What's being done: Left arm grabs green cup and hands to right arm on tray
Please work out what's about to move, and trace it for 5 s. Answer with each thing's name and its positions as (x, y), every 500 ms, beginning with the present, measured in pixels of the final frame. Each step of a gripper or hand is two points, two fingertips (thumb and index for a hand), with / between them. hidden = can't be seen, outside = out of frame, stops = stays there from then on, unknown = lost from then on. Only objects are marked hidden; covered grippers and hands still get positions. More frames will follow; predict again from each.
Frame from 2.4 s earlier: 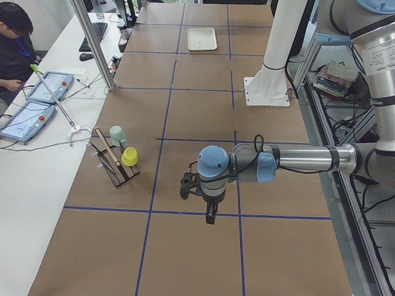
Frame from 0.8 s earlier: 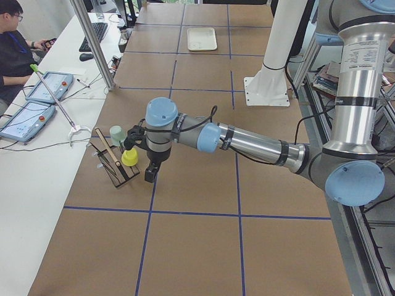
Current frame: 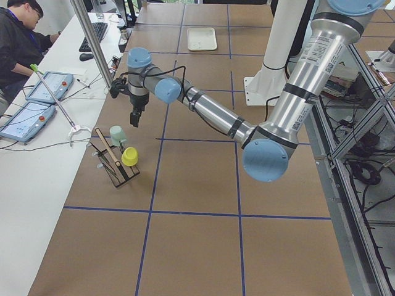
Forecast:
pale green cup: (118, 135) (118, 135) (118, 135) (118, 135) (118, 135) (117, 128) (122, 118) (136, 108) (150, 99) (166, 87) (184, 71)
robot's left gripper: (136, 127)/(142, 112) (115, 130)/(121, 117) (110, 135)/(115, 122) (114, 138)/(119, 126) (115, 139)/(120, 129) (112, 133)/(116, 124) (117, 115)/(120, 104) (133, 107)/(133, 96) (150, 104)/(148, 92) (167, 94)/(165, 82) (185, 78)/(182, 67)
robot's right gripper: (206, 3)/outside (206, 3)/outside (206, 3)/outside (206, 3)/outside (206, 3)/outside (206, 3)/outside (206, 3)/outside (202, 4)/(201, 1) (196, 11)/(195, 9) (194, 25)/(194, 26) (202, 28)/(201, 35)

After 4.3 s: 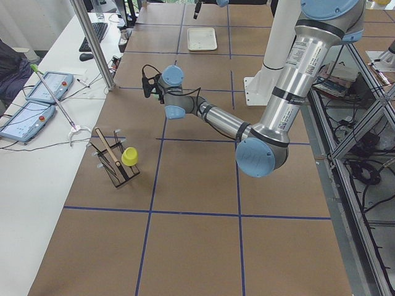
pale green cup: (159, 93) (176, 77) (194, 62) (203, 57) (212, 51) stops
robot's left gripper: (160, 99)/(158, 87) (178, 85)/(175, 73) (195, 70)/(191, 59) (207, 60)/(205, 48) (214, 57)/(212, 46) (215, 57)/(213, 46) (215, 57)/(213, 46) (215, 57)/(213, 46) (215, 56)/(213, 45) (215, 56)/(213, 45) (213, 59)/(209, 44)
robot's right gripper: (194, 19)/(193, 19) (198, 28)/(198, 33) (207, 28)/(206, 38) (218, 30)/(216, 43) (218, 29)/(216, 43) (214, 31)/(213, 45) (215, 31)/(213, 46) (214, 35)/(213, 46) (213, 40)/(213, 45) stops

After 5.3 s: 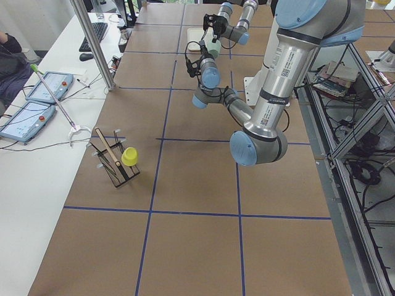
pale green cup: (213, 49) (205, 54) (197, 59) (193, 49) (191, 32) (191, 24) (193, 21) (194, 18) (198, 23) (200, 28) (201, 33)
human hand on the right: outside outside outside outside outside outside outside (1, 22)/(1, 18) (1, 15)/(1, 10) (1, 10)/(2, 6) (2, 9)/(4, 4)
robot's left gripper: (206, 59)/(202, 44) (186, 68)/(180, 52) (172, 93)/(169, 78) (166, 119)/(168, 105) (160, 156)/(169, 143) (167, 199)/(174, 178) (189, 215)/(192, 192) (191, 220)/(195, 197) (195, 222)/(199, 200) stops
robot's right gripper: (213, 42)/(213, 43) (207, 48)/(207, 49) (194, 57)/(194, 57) (191, 50)/(191, 50) (190, 35)/(190, 35) (191, 18)/(191, 18) (194, 16)/(193, 15) (194, 17)/(194, 17) (197, 24)/(197, 24) (199, 28)/(199, 28) (200, 30)/(199, 26)

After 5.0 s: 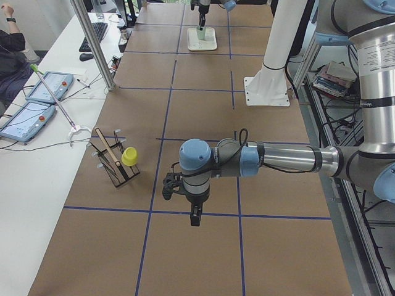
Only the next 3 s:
robot's right gripper: (200, 30)/(199, 26) (200, 26)/(199, 20) (201, 9)/(199, 3) (206, 4)/outside stops

